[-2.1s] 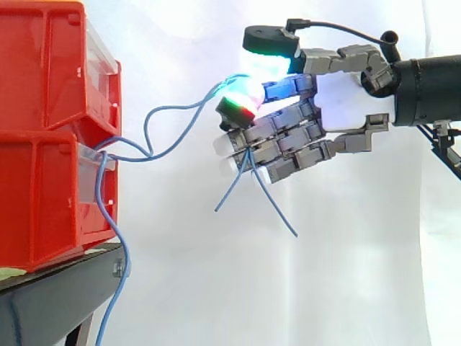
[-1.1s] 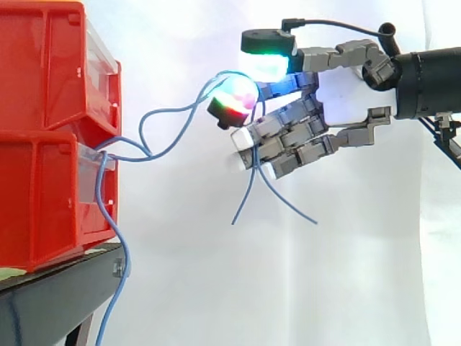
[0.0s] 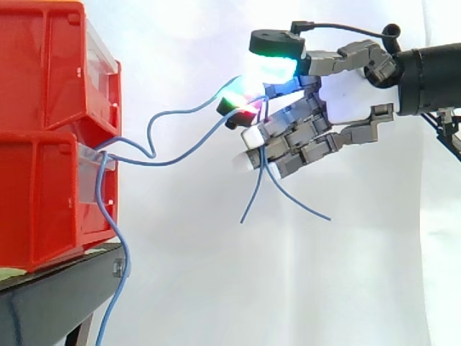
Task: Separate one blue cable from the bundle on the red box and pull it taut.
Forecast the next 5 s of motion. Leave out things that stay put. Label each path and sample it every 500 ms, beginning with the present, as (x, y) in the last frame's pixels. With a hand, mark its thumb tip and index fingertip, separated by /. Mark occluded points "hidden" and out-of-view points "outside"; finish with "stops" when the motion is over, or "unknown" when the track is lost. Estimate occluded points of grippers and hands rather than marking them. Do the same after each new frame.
blue cable: (191, 128) (194, 128) (214, 174) (214, 180) (214, 191) (213, 203) (210, 206) (206, 208) (203, 209) (213, 208) (223, 206)
blue cable: (220, 150) (223, 149) (237, 197) (236, 198) (235, 205) (232, 217) (230, 219) (227, 219) (225, 218) (232, 220) (240, 222)
five-fingered robot hand: (261, 69)/(243, 90) (264, 70)/(247, 92) (277, 149)/(261, 166) (277, 152)/(264, 175) (275, 166)/(262, 190) (271, 188)/(258, 208) (265, 193)/(252, 213) (259, 195)/(246, 215) (252, 197)/(240, 217) (262, 192)/(251, 218) (273, 188)/(263, 220)

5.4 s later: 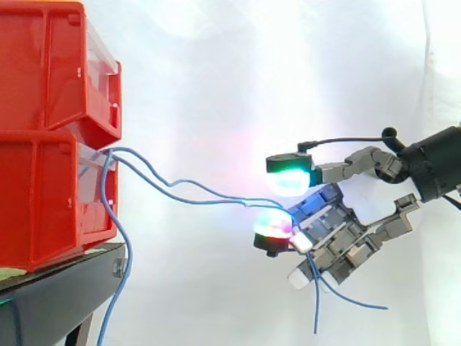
blue cable: (230, 205) (215, 200) (206, 197) (209, 205) (200, 200) (201, 200) (197, 188) (210, 157) (230, 141) (236, 155) (217, 147)
blue cable: (246, 223) (234, 221) (229, 220) (234, 226) (222, 224) (220, 224) (217, 216) (229, 192) (249, 170) (254, 185) (239, 179)
five-fingered robot hand: (281, 184)/(272, 221) (266, 163)/(253, 203) (257, 155)/(240, 195) (257, 169)/(242, 210) (255, 161)/(235, 201) (253, 168)/(232, 202) (248, 141)/(232, 179) (258, 109)/(248, 143) (280, 86)/(273, 125) (288, 112)/(279, 138) (263, 91)/(253, 121)

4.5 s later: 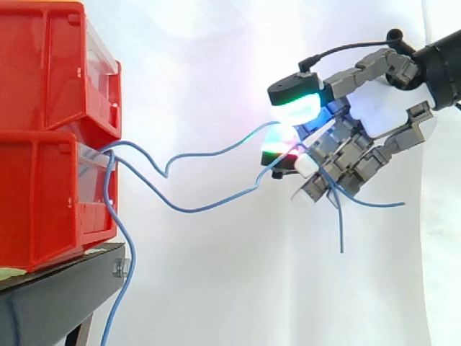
blue cable: (236, 155) (217, 147) (213, 145) (204, 159) (190, 154) (182, 144) (176, 136) (176, 140) (176, 143) (174, 137) (174, 135)
blue cable: (254, 185) (239, 179) (236, 178) (224, 192) (212, 194) (206, 190) (200, 185) (200, 189) (201, 192) (200, 189) (202, 187)
five-fingered robot hand: (288, 112)/(279, 138) (263, 91)/(253, 121) (253, 76)/(248, 118) (250, 109)/(239, 137) (249, 112)/(233, 134) (245, 90)/(230, 123) (240, 65)/(228, 111) (241, 80)/(233, 115) (242, 94)/(237, 119) (252, 105)/(231, 123) (249, 100)/(230, 121)

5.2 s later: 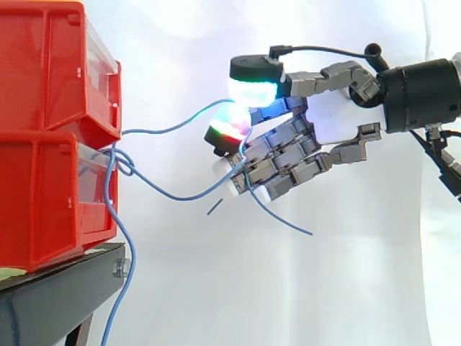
blue cable: (174, 135) (175, 134) (177, 127) (174, 122) (174, 121) (179, 139) (186, 161) (187, 153) (183, 137) (194, 182) (196, 192)
blue cable: (204, 186) (206, 184) (213, 180) (213, 177) (212, 178) (217, 198) (225, 227) (222, 229) (205, 215) (214, 239) (214, 239)
five-fingered robot hand: (244, 94)/(231, 118) (247, 94)/(235, 116) (248, 82)/(242, 109) (248, 82)/(240, 107) (248, 84)/(240, 108) (256, 119)/(248, 142) (271, 173)/(262, 195) (274, 176)/(263, 199) (274, 172)/(257, 193) (285, 234)/(267, 252) (291, 238)/(273, 255)

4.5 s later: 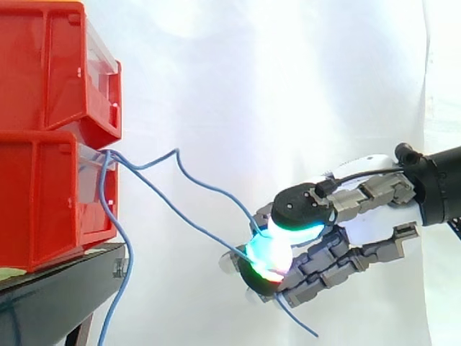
blue cable: (194, 182) (196, 192) (198, 201) (197, 202) (192, 193) (212, 248) (196, 240) (196, 245) stops
blue cable: (214, 239) (214, 239) (215, 239) (212, 239) (203, 240) (201, 248) (189, 237) (184, 235) stops
five-fingered robot hand: (285, 234)/(267, 252) (291, 238)/(273, 255) (298, 242)/(278, 258) (298, 239)/(277, 255) (288, 226)/(267, 241) outside outside (324, 314)/(296, 317) stops

